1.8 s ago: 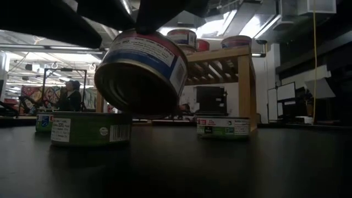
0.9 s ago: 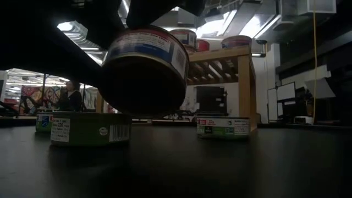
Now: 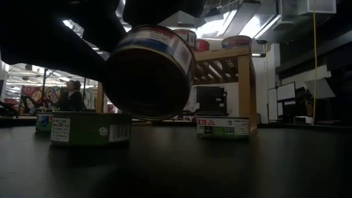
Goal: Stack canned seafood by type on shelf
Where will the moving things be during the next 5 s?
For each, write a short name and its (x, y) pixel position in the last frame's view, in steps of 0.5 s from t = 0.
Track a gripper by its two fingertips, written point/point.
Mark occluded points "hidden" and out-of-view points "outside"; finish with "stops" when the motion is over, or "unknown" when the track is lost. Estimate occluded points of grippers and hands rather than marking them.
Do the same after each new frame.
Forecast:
blue and pink salmon can: (148, 73) (180, 38) (216, 19) (221, 24) (224, 25) (221, 39) (221, 43) (221, 41) (222, 46) stops
left gripper: (117, 78)/(132, 47) (157, 42)/(165, 18) (202, 23)/(205, 6) (211, 30)/(213, 8) (214, 30)/(215, 11) (213, 44)/(212, 26) (214, 48)/(212, 30) (217, 46)/(212, 28) (218, 49)/(211, 31) (223, 35)/(215, 21) (229, 19)/(219, 7)

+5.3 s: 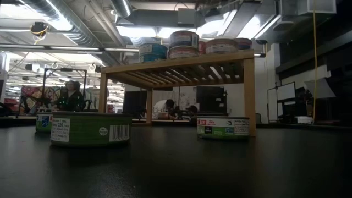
blue and pink Wild Planet can: hidden hidden hidden hidden hidden hidden (322, 131) (272, 116) (221, 101) (208, 96) (204, 93)
left gripper: outside (231, 7)/(220, 0) (231, 7)/(220, 0) (232, 7)/(220, 0) outside outside outside outside (151, 74)/(178, 53) (158, 75)/(183, 53) (167, 77)/(189, 52)
right gripper: outside outside outside outside outside outside (345, 115)/(333, 107) (284, 90)/(279, 91) (223, 66)/(225, 75) (208, 58)/(212, 69) (204, 55)/(208, 67)

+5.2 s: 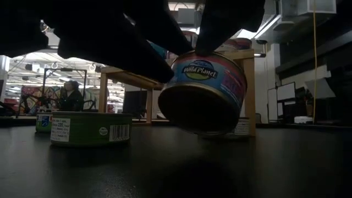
blue and pink Wild Planet can: (202, 92) (201, 92) (199, 91) (210, 67) (220, 41) (229, 15) (226, 13) (221, 20) (217, 30) stops
left gripper: (171, 78)/(191, 52) (176, 86)/(190, 53) (181, 95)/(188, 54) (190, 68)/(195, 29) (204, 44)/(207, 13) (217, 23)/(219, 0) (217, 18)/(217, 0) (215, 25)/(215, 7) (213, 36)/(212, 16) stops

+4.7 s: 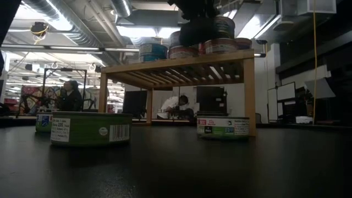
left gripper: (214, 37)/(213, 17) (215, 37)/(213, 17) (214, 38)/(213, 18) (214, 38)/(213, 19) (213, 38)/(213, 19) (212, 38)/(213, 19) (216, 34)/(216, 15) (216, 30)/(215, 12) (217, 31)/(215, 13) (218, 34)/(215, 16) (219, 36)/(215, 16)

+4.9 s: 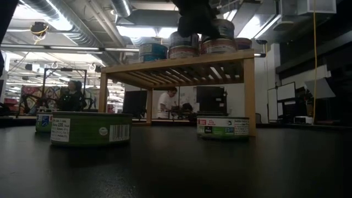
green tuna can: (91, 129) (91, 129) (91, 129) (91, 129) (91, 129) (91, 129) (91, 129) (95, 129) (105, 129) (119, 124) (144, 110)
left gripper: (219, 36)/(215, 16) outside outside outside (0, 66)/(59, 62) (28, 98)/(75, 89) (66, 121)/(93, 110) (84, 124)/(101, 113) (96, 123)/(105, 113) (112, 112)/(117, 105) (142, 86)/(139, 88)
right gripper: outside outside outside outside (212, 0)/(203, 4) (199, 8)/(186, 14) (194, 54)/(173, 48) (196, 83)/(171, 67) (192, 84)/(170, 65) (190, 84)/(169, 64) (194, 85)/(171, 65)

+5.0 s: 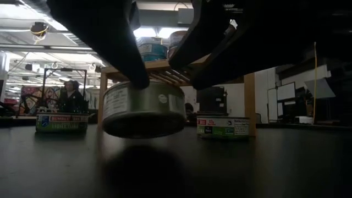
green tuna can: (144, 110) (158, 96) (165, 87) (172, 78) (175, 72) (173, 71) (171, 71) (163, 65) (140, 53) (113, 27) (109, 7)
left gripper: (142, 86)/(139, 88) (158, 69)/(152, 74) (167, 56)/(158, 65) (176, 43)/(163, 55) (177, 35)/(166, 48) (166, 37)/(163, 43) (154, 39)/(161, 38) (147, 40)/(155, 32) (126, 33)/(136, 24) (101, 11)/(112, 8) outside
right gripper: (194, 85)/(171, 65) (198, 91)/(176, 66) (195, 89)/(181, 58) (192, 87)/(187, 49) (188, 82)/(189, 44) (182, 75)/(187, 45) (177, 68)/(185, 46) (168, 59)/(179, 43) (159, 48)/(169, 36) (176, 22)/(186, 15) (192, 9)/(203, 5)

